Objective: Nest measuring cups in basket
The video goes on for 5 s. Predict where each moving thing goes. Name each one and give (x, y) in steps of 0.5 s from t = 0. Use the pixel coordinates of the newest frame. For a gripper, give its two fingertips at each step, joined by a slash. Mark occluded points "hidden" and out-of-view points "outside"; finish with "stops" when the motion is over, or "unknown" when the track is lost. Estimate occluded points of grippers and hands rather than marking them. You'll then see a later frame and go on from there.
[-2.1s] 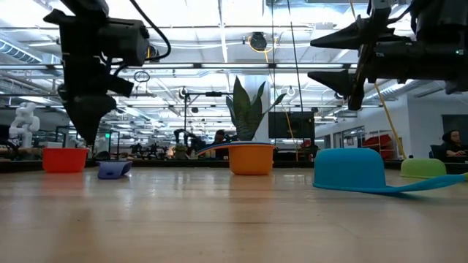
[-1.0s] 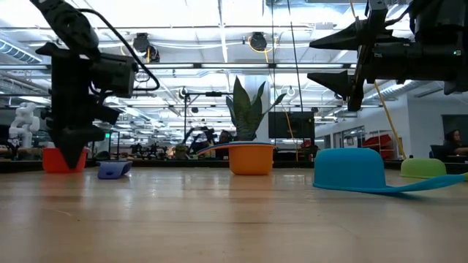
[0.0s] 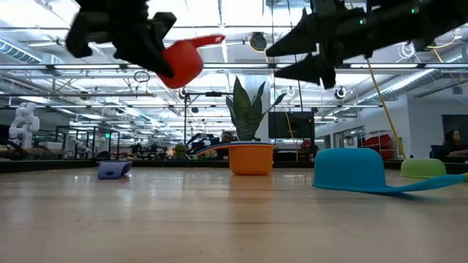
red measuring cup: (184, 61) (186, 28) (204, 11) (209, 3) (205, 0) hidden hidden hidden (253, 0) (259, 34) (261, 60)
robot's left gripper: (175, 75)/(174, 76) (173, 43)/(172, 43) outside outside outside outside outside outside (235, 13)/(225, 6) (232, 26)/(226, 18) (233, 34)/(230, 26)
robot's right gripper: (270, 54)/(278, 74) (276, 3)/(277, 21) outside outside outside outside outside outside outside outside (256, 35)/(256, 35)

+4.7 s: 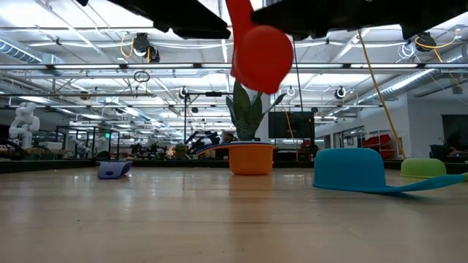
red measuring cup: (260, 51) (262, 67) (261, 72) (262, 75) (253, 81) (258, 59) (267, 38) (270, 59) (272, 82) (274, 85) (277, 74)
robot's left gripper: (230, 35)/(226, 28) (234, 33)/(232, 24) (237, 27)/(236, 23) (238, 36)/(238, 36) (234, 38)/(234, 38) outside outside outside (225, 20)/(221, 22) (223, 43)/(219, 46) (226, 46)/(224, 47)
robot's right gripper: (255, 19)/(255, 19) (256, 39)/(256, 39) (255, 45)/(255, 45) (255, 43)/(255, 44) (278, 35)/(276, 43) (309, 34)/(293, 52) (306, 48)/(285, 63) (300, 51)/(299, 52) (300, 73)/(300, 74) (302, 77)/(302, 77) (308, 67)/(308, 67)

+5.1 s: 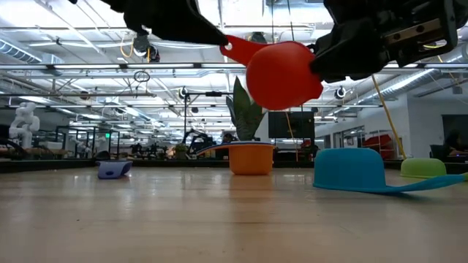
red measuring cup: (277, 72) (279, 60) (279, 52) (276, 58) (268, 73) (259, 87) (252, 100) (251, 115) (254, 125) (254, 129) (251, 142)
robot's left gripper: (229, 41)/(227, 41) (233, 30)/(230, 30) (234, 26)/(234, 26) (230, 29)/(230, 29) (223, 40)/(223, 40) (224, 58)/(224, 59) (228, 68)/(228, 69) (227, 83)/(227, 83) (232, 96)/(232, 97) (230, 98)/(227, 109) (211, 105)/(207, 124)
robot's right gripper: (310, 66)/(310, 66) (314, 57)/(314, 57) (315, 47)/(313, 47) (305, 62)/(296, 67) (322, 94)/(312, 102) (326, 94)/(320, 102) (335, 86)/(328, 96) (339, 70)/(330, 81) stops

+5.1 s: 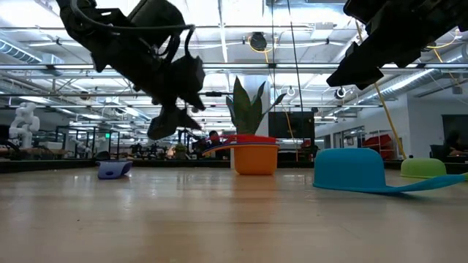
robot's left gripper: (206, 111)/(201, 129) (200, 93)/(202, 107) (206, 102)/(212, 102) (210, 138)/(217, 139) (214, 150)/(221, 151) (215, 152)/(220, 151) (212, 151)/(218, 152) (191, 165)/(196, 167) (188, 146)/(191, 139) (181, 104)/(181, 88) (180, 88)/(179, 68)
robot's right gripper: (340, 68)/(330, 80) (340, 69)/(330, 80) (338, 66)/(329, 77) (340, 71)/(330, 82) (339, 68)/(328, 79) (337, 58)/(325, 69) (334, 48)/(323, 61) (346, 60)/(335, 73) (375, 66)/(360, 83) outside/(451, 73) outside/(448, 153)

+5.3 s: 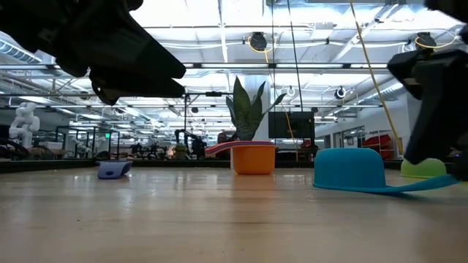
teal measuring cup: (363, 173) (356, 172) (328, 150) (303, 77) (299, 105) (293, 109) (279, 108) (266, 103) (262, 82) (259, 52) (256, 22)
robot's left gripper: (182, 89)/(181, 70) (191, 94)/(191, 80) (200, 103)/(202, 96) (228, 70)/(233, 69) (280, 30)/(286, 18) (290, 63)/(296, 58) (302, 75)/(307, 73) (301, 80)/(302, 80) (274, 52)/(275, 51) (267, 0)/outside outside
robot's right gripper: (453, 165)/(415, 154) (420, 186)/(402, 177) (356, 130)/(355, 130) (325, 38)/(325, 38) (316, 54)/(316, 54) (305, 55)/(305, 55) (292, 61)/(292, 61) (289, 55)/(289, 55) (301, 65)/(301, 66) (279, 50)/(283, 56) (281, 36)/(287, 46)

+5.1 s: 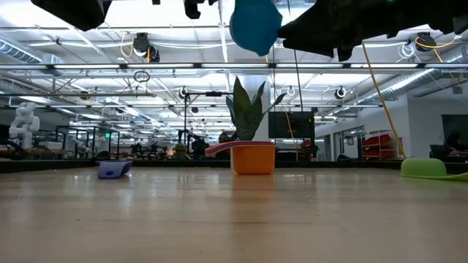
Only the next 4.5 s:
teal measuring cup: (256, 16) (259, 16) (263, 15) (267, 25) (271, 52) (276, 78) (277, 84) (277, 85) (276, 86) (267, 85)
robot's left gripper: outside outside outside outside (244, 21)/(252, 13) (240, 60)/(246, 48) (239, 66)/(243, 58) (255, 66)/(259, 59) (257, 65)/(257, 65) (241, 72)/(241, 72)
robot's right gripper: (281, 36)/(286, 45) (277, 33)/(281, 44) (278, 37)/(279, 38) (287, 41)/(287, 41) (300, 59)/(300, 59) (298, 82)/(298, 82) (300, 90)/(300, 90) (300, 90)/(300, 90) (299, 89)/(299, 90) (305, 96)/(307, 96)

